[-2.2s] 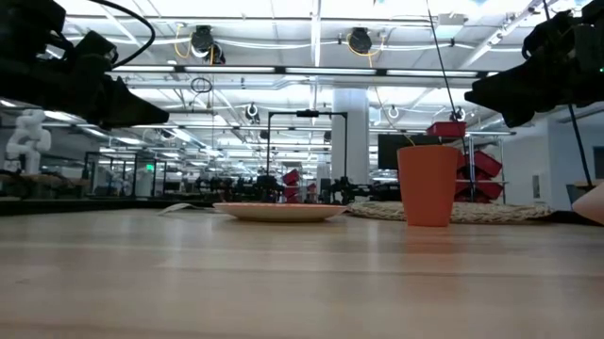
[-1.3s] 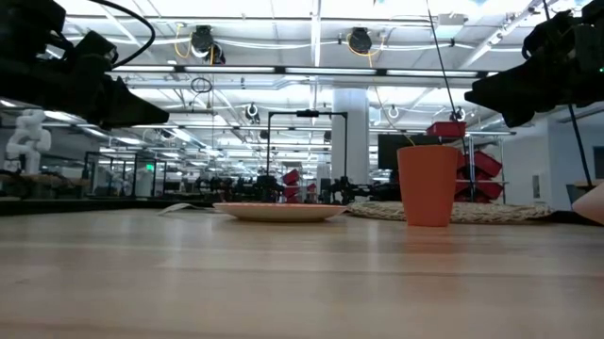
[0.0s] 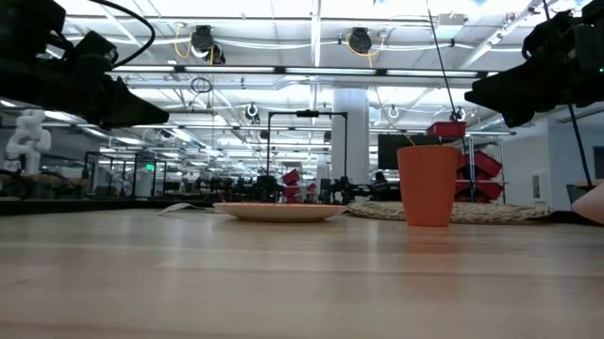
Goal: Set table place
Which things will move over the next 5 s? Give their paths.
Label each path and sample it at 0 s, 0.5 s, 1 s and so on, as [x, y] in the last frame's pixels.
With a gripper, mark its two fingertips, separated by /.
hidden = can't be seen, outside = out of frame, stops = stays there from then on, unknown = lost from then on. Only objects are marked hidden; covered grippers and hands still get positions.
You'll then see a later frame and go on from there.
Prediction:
robot's left gripper: [168, 122]/[168, 120] [168, 122]/[168, 120] [168, 122]/[168, 120] [168, 121]/[168, 120] [168, 122]/[168, 120] [169, 118]/[169, 117] [171, 92]/[172, 90] outside [218, 60]/[218, 62] [229, 124]/[227, 126] [223, 165]/[220, 169]
robot's right gripper: [470, 90]/[464, 98] [470, 90]/[464, 98] [470, 90]/[464, 98] [470, 90]/[464, 98] [470, 90]/[464, 98] [470, 90]/[464, 98] [470, 63]/[465, 71] outside [432, 1]/[427, 11] [464, 31]/[454, 44] [455, 107]/[443, 116]

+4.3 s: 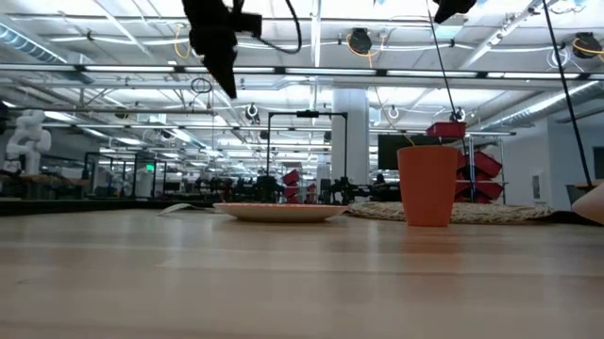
orange cup: [428, 186] [428, 186] [428, 186] [400, 172] [373, 158] [346, 144] [333, 170] [325, 186] [320, 187] stops
robot's left gripper: [231, 98]/[231, 98] [226, 150]/[223, 152] [224, 174]/[222, 178] [229, 172]/[227, 175] [225, 175]/[222, 177] [214, 177]/[207, 178] [205, 175]/[196, 176] [205, 174]/[194, 176] [207, 174]/[196, 175] [211, 172]/[201, 175] [223, 175]/[216, 180]
robot's right gripper: [446, 9]/[438, 22] [463, 88]/[452, 98] [440, 117]/[430, 126] [441, 162]/[431, 168] [409, 171]/[409, 171] [349, 145]/[349, 145] [329, 169]/[329, 169] [328, 185]/[328, 185] [323, 166]/[320, 167] [363, 150]/[361, 154] [421, 178]/[418, 182]

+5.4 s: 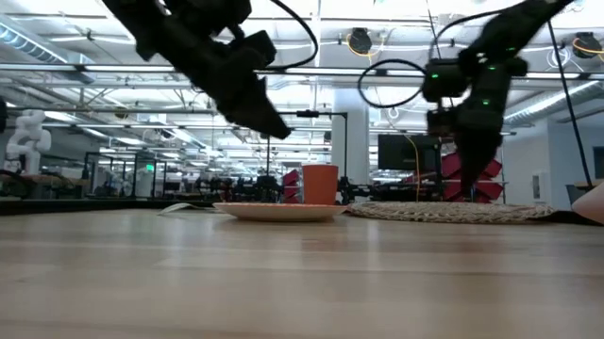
robot's left gripper: [286, 136]/[289, 133] [292, 129]/[296, 124] [279, 182]/[281, 187] [304, 152]/[306, 159] [303, 178]/[303, 186] [309, 176]/[309, 184] [310, 176]/[310, 183] [310, 176]/[310, 183] [308, 175]/[308, 184] [327, 159]/[324, 170] [360, 190]/[356, 206]
robot's right gripper: [465, 189]/[465, 191] [454, 143]/[456, 147] [473, 172]/[468, 171] [494, 214]/[486, 205] [498, 229]/[489, 217] [493, 224]/[489, 218] [493, 223]/[493, 223] [487, 175]/[487, 175] [465, 136]/[465, 136] [457, 135]/[456, 135] [477, 151]/[469, 149]

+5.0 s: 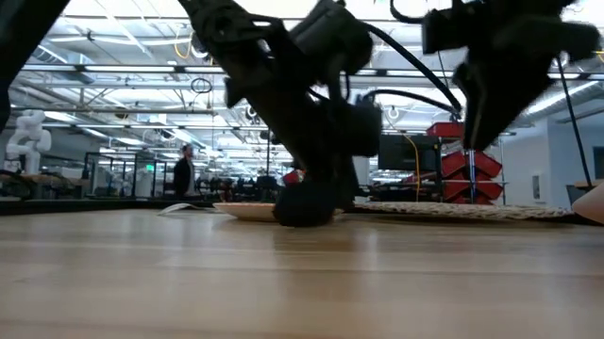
pink cloth napkin: [592, 204] [593, 216] [592, 225] [592, 222] [592, 222] [592, 222] [592, 222] [592, 222] [592, 220] [592, 213] [593, 207]
robot's left gripper: [360, 190]/[356, 206] [384, 179]/[382, 195] [385, 195]/[381, 211] [388, 196]/[385, 211] [383, 205]/[379, 220] [393, 233]/[389, 247] [394, 235]/[392, 243] [402, 224]/[402, 224] [399, 223]/[399, 223] [393, 229]/[393, 229] [387, 219]/[387, 236]
robot's right gripper: [477, 151]/[469, 149] [511, 223]/[502, 208] [489, 226]/[483, 209] [479, 228]/[473, 211] [472, 227]/[466, 211] [473, 227]/[467, 212] [474, 227]/[470, 214] [470, 224]/[469, 218] [477, 224]/[474, 211] [484, 227]/[479, 206] [566, 231]/[549, 210]

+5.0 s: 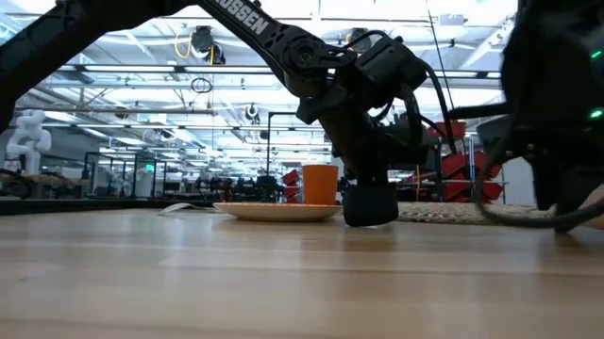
woven round placemat: [465, 213] [465, 213] [465, 213] [465, 213] [465, 213] [465, 213] [465, 213] [464, 213] [460, 212] [456, 212] [453, 212]
pink cloth napkin: [593, 207] [592, 210] [592, 212] [592, 215] [592, 215] [592, 215] [592, 219] [591, 229] stops
robot's left gripper: [387, 219]/[387, 236] [387, 217]/[387, 237] [391, 214]/[391, 234] [393, 212]/[395, 233] [394, 213]/[395, 233] [396, 211]/[398, 231] [396, 211]/[398, 231] [401, 206]/[403, 227] stops
robot's right gripper: [566, 231]/[549, 210] [593, 237]/[569, 212] [589, 237]/[567, 215] [598, 241]/[573, 219] [602, 247]/[576, 224] [602, 249]/[574, 225] [573, 234]/[562, 213] [554, 230]/[546, 206] [543, 229]/[536, 206] [528, 228]/[523, 206] [517, 229]/[509, 207]

